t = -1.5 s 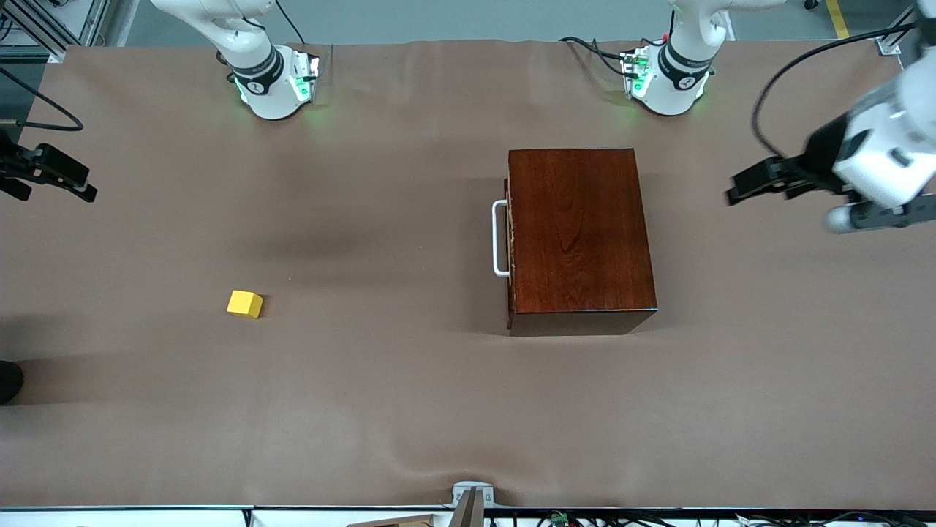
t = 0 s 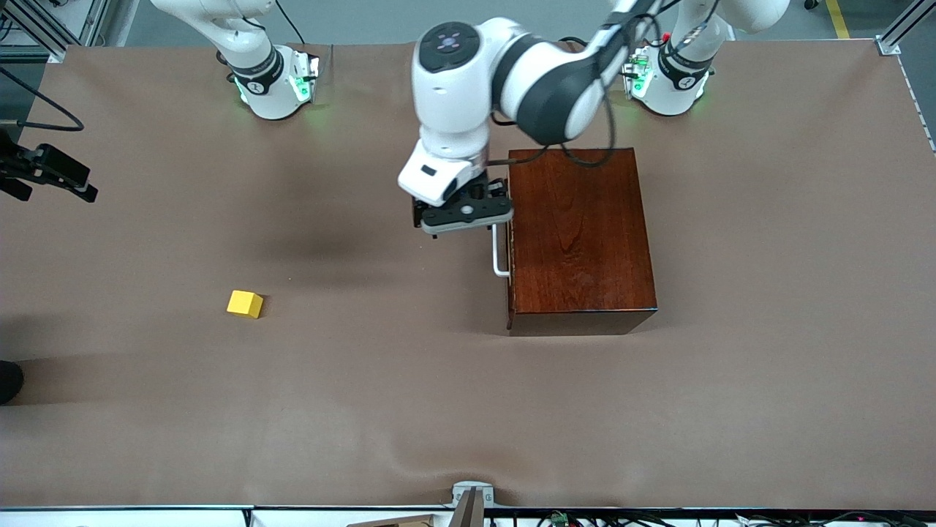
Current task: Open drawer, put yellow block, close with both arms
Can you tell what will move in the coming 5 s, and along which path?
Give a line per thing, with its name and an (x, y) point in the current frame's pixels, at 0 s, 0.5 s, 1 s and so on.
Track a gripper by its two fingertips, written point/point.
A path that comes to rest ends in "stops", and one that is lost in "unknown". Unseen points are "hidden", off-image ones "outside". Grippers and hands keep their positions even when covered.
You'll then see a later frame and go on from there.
wooden drawer with white handle: (566, 240) (566, 240) (566, 240) (566, 240) (566, 240) (564, 240) (562, 240) (559, 240) (553, 240) (547, 240) (543, 240)
robot's left gripper: (435, 235)/(485, 226) (429, 235)/(475, 228) (446, 229)/(490, 221) (454, 237)/(495, 229) (459, 241)/(498, 234) (460, 244)/(499, 237) (457, 247)/(496, 240) (450, 252)/(490, 244) (439, 250)/(479, 243) stops

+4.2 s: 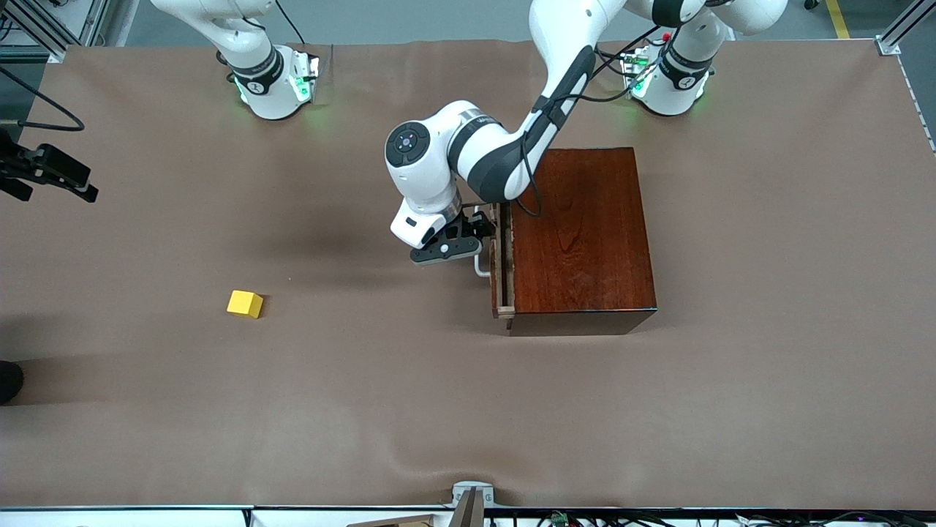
wooden drawer with white handle: (550, 240) (545, 240) (538, 240) (531, 240) (519, 240) (511, 240) (503, 240) stops
robot's left gripper: (438, 250)/(478, 242) (435, 251)/(475, 242) (427, 251)/(468, 242) (419, 250)/(460, 243) (408, 249)/(449, 243) (396, 247)/(437, 243) (382, 241)/(424, 238) (360, 216)/(409, 215) (416, 224)/(469, 215) (558, 281)/(605, 257) (667, 274)/(715, 252)
robot's right gripper: (32, 195)/(93, 197) (32, 196)/(93, 197) (32, 196)/(93, 197) (32, 196)/(93, 197) (32, 196)/(93, 197) (32, 196)/(93, 197) (32, 196)/(93, 197) (31, 196)/(93, 197) (36, 202)/(98, 203) (85, 233)/(142, 234) (160, 293)/(206, 294)

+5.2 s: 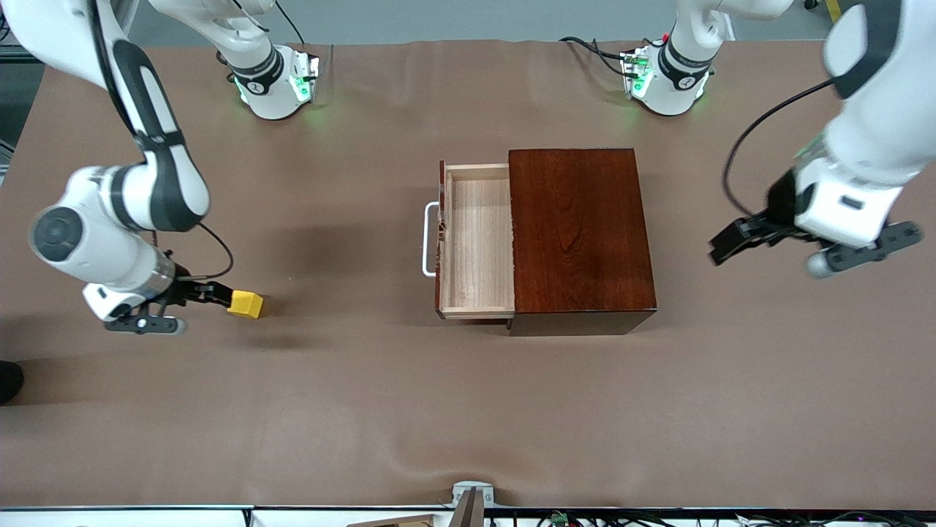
yellow block: (246, 305) (246, 305) (243, 305) (228, 302) (189, 269) (292, 250) (385, 235) (417, 249) (448, 263) (471, 274) (472, 274)
robot's left gripper: (716, 260)/(766, 242) (755, 215)/(815, 212) (780, 187)/(844, 193) (768, 179)/(831, 184) (768, 174)/(831, 177) (770, 185)/(832, 189) (765, 195)/(827, 199) stops
robot's right gripper: (185, 302)/(227, 303) (211, 305)/(248, 307) (223, 305)/(255, 308) (222, 309)/(244, 311) (152, 265)/(181, 264) (214, 234)/(245, 234) (384, 234)/(414, 235) (444, 259)/(471, 260) (456, 274)/(482, 276) (459, 277)/(484, 279) (459, 270)/(494, 273)

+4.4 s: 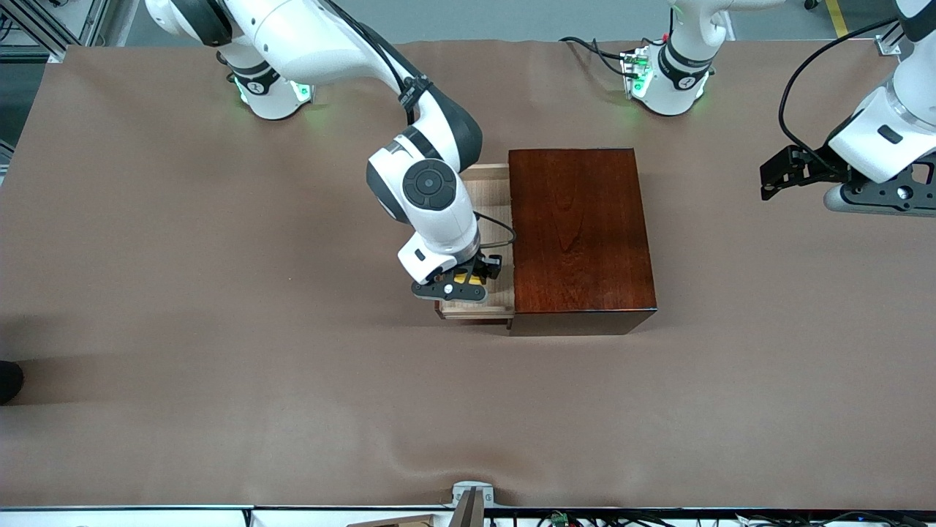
robot's left gripper: (765, 196)/(828, 199) (765, 196)/(828, 199) (765, 196)/(828, 199) (765, 196)/(828, 200) (765, 196)/(828, 200) (768, 196)/(830, 200) (768, 196)/(831, 200) (768, 196)/(831, 199) (707, 193)/(769, 196) (579, 206)/(633, 197) (472, 221)/(514, 197)
robot's right gripper: (458, 277)/(484, 279) (462, 272)/(490, 274) (442, 262)/(486, 267) (399, 218)/(450, 225) (254, 191)/(313, 197) (107, 189)/(168, 192) (54, 201)/(113, 204) (43, 204)/(103, 209) stops

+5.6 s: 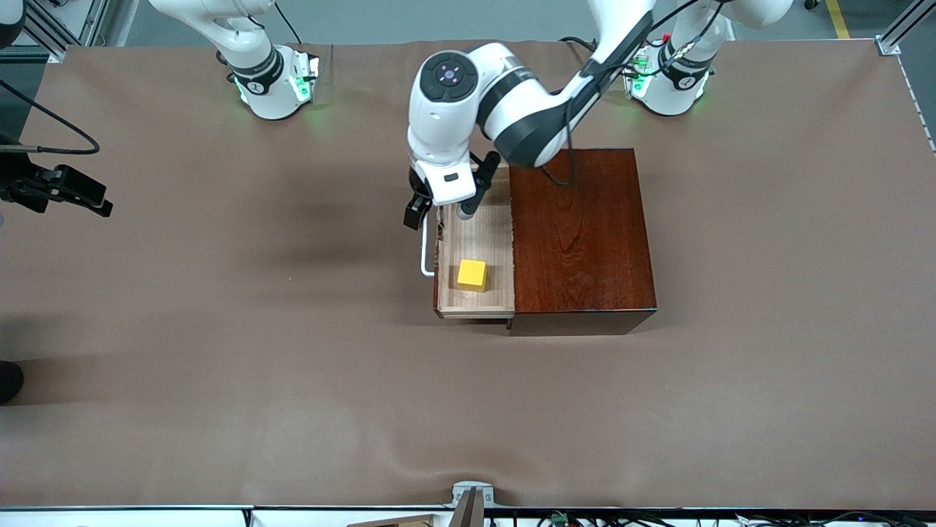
yellow block: (472, 275) (472, 275) (472, 275) (472, 275) (477, 275) (489, 274) (501, 274) (507, 274) hidden hidden hidden
wooden drawer with white handle: (496, 240) (496, 240) (496, 240) (496, 240) (501, 240) (513, 240) (524, 240) (537, 240) (550, 240) (564, 240) (566, 240)
robot's left gripper: (417, 223)/(437, 187) (422, 241)/(425, 202) (425, 256)/(426, 218) (426, 258)/(428, 220) (432, 253)/(434, 215) (436, 250)/(438, 211) (453, 252)/(454, 213) (475, 252)/(475, 213) (504, 252)/(503, 213) (508, 251)/(506, 212) (474, 240)/(476, 200)

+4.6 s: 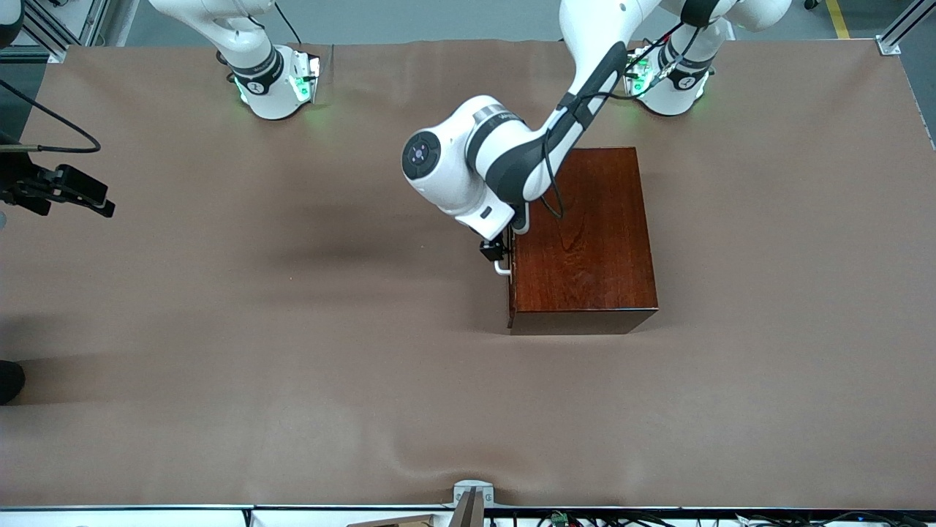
robot's left gripper: (506, 250)/(505, 211) (473, 239)/(475, 198) (565, 284)/(563, 234) (703, 328)/(704, 273) (804, 309)/(820, 258) (814, 227)/(856, 193) (803, 178)/(864, 167) (813, 162)/(879, 163) (812, 173)/(878, 173) stops

